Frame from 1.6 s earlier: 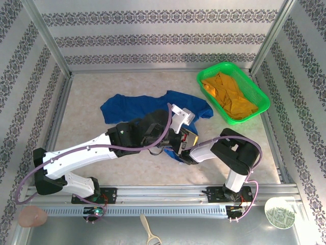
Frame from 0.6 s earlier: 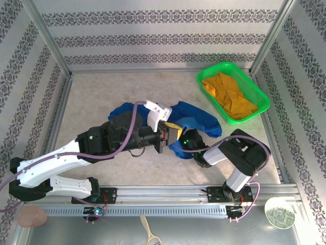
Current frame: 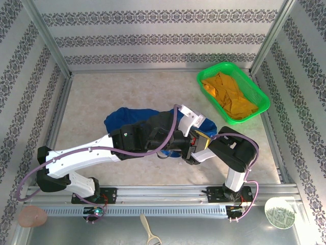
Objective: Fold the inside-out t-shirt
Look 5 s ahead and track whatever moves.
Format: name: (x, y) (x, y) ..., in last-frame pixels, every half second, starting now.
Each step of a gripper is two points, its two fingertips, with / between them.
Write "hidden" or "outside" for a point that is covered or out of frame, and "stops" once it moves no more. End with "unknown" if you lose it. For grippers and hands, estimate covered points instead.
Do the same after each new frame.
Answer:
blue t-shirt: (160, 128) (166, 125) (171, 122) (168, 120) (176, 117) (176, 110) (176, 112) (176, 115) (176, 116) stops
robot's left gripper: (209, 140)/(210, 140) (219, 135)/(219, 135) (195, 141)/(195, 141) (223, 152)/(223, 152) (195, 137)/(195, 137) (203, 139)/(203, 139) (232, 147)/(233, 147) (200, 131)/(203, 136) (150, 130)/(163, 133) (162, 129)/(173, 131) (170, 125)/(170, 125)
robot's right gripper: (163, 130)/(163, 130) (161, 114)/(166, 117) (173, 114)/(178, 120) (163, 103)/(167, 108) (179, 96)/(181, 102) (172, 85)/(174, 92) (172, 92)/(176, 101) (178, 96)/(181, 105) (176, 99)/(179, 108) stops

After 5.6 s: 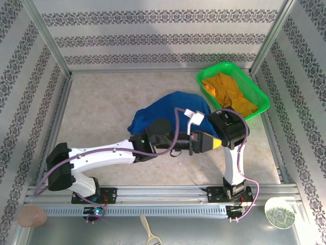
blue t-shirt: (174, 116) (180, 115) (180, 115) (179, 114) (179, 114) (178, 113) (174, 112) (169, 110) (164, 108) (165, 111) (166, 115)
robot's left gripper: (220, 142)/(220, 142) (232, 145)/(232, 145) (235, 140)/(235, 141) (248, 139)/(248, 139) (238, 134)/(238, 134) (233, 130)/(233, 130) (164, 85)/(164, 85) (129, 98)/(131, 95) (127, 92)/(134, 88) (152, 105)/(162, 110) (157, 102)/(166, 107)
robot's right gripper: (175, 93)/(177, 102) (178, 91)/(180, 100) (167, 90)/(170, 98) (170, 92)/(174, 101) (169, 99)/(177, 109) (176, 109)/(176, 110) (171, 114)/(171, 114) (164, 109)/(164, 109) (162, 101)/(162, 102) (161, 107)/(162, 107) (160, 112)/(160, 112)

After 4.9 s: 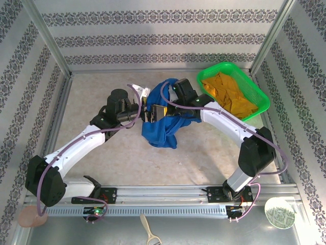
blue t-shirt: (166, 114) (164, 118) (167, 117) (171, 115) (170, 113) (166, 104) (168, 109) (166, 107) (167, 111) (170, 117) (172, 120)
robot's left gripper: (156, 102)/(166, 109) (159, 90)/(159, 90) (156, 93)/(157, 93) (132, 104)/(140, 100) (162, 119)/(174, 120) (146, 123)/(160, 126) (143, 103)/(158, 103) (140, 108)/(146, 106) (128, 89)/(137, 88) (158, 97)/(165, 96) (162, 95)/(168, 91)
robot's right gripper: (161, 110)/(161, 110) (162, 119)/(162, 119) (162, 110)/(162, 110) (169, 84)/(169, 84) (165, 81)/(166, 81) (170, 67)/(171, 67) (170, 72)/(170, 72) (178, 67)/(178, 67) (177, 73)/(177, 73) (176, 74)/(176, 74) (172, 76)/(172, 76)

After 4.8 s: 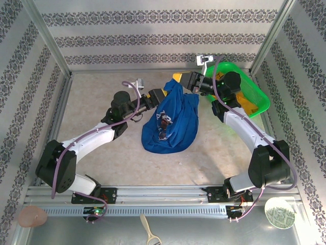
blue t-shirt: (172, 120) (172, 121) (157, 99) (152, 96) (162, 105) (172, 109) (167, 106) (166, 105) (148, 107) (144, 116) (145, 124)
robot's left gripper: (160, 95)/(166, 92) (166, 96)/(169, 94) (152, 52)/(152, 52) (144, 70)/(144, 70) (139, 72)/(142, 70) (144, 96)/(152, 95) (164, 92)/(177, 97) (160, 91)/(160, 91) (143, 64)/(143, 65) (154, 112)/(154, 112) (154, 105)/(154, 105)
robot's right gripper: (174, 76)/(174, 76) (172, 76)/(172, 76) (179, 74)/(179, 74) (179, 54)/(179, 54) (177, 71)/(177, 72) (167, 55)/(168, 55) (161, 35)/(161, 35) (164, 43)/(165, 43) (185, 54)/(185, 54) (183, 92)/(197, 94) (167, 130)/(178, 131)

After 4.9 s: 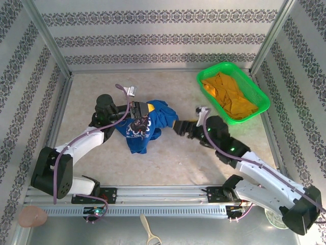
blue t-shirt: (145, 124) (145, 124) (147, 126) (148, 127) (150, 129) (149, 129) (149, 128) (151, 127) (151, 126) stops
robot's left gripper: (154, 107)/(154, 107) (154, 107)/(154, 107) (150, 107)/(150, 107) (138, 107)/(138, 104) (143, 113)/(150, 113) (146, 124)/(158, 125) (152, 118)/(161, 118) (158, 112)/(158, 112) (158, 104)/(158, 104) stops
robot's right gripper: (174, 121)/(185, 121) (159, 120)/(169, 121) (167, 108)/(167, 108) (176, 115)/(176, 115) (172, 119)/(173, 119) (170, 119)/(170, 119) (169, 119)/(169, 119) (182, 113)/(182, 113) (174, 118)/(184, 121) (166, 113)/(180, 110) (158, 107)/(170, 105)

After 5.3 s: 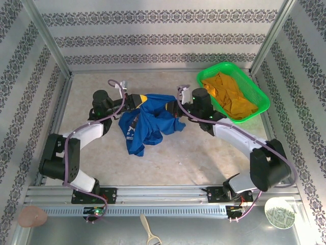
blue t-shirt: (150, 121) (150, 125) (158, 120) (164, 120) (164, 121) (160, 122) (159, 123) (158, 124) (157, 124) (157, 125) (158, 127)
robot's left gripper: (146, 98)/(146, 98) (153, 110)/(154, 108) (142, 100)/(151, 101) (154, 103)/(166, 104) (163, 106)/(164, 106) (156, 98)/(156, 98) (155, 99)/(155, 99) (155, 99)/(155, 99) (155, 99)/(155, 99) (151, 101)/(151, 101) (141, 106)/(146, 104)
robot's right gripper: (166, 105)/(167, 104) (163, 107)/(164, 107) (174, 98)/(174, 98) (169, 93)/(169, 93) (174, 99)/(175, 99) (175, 107)/(181, 111) (176, 112)/(183, 111) (159, 105)/(166, 105) (157, 101)/(163, 102) (171, 94)/(171, 94) (169, 98)/(169, 98)

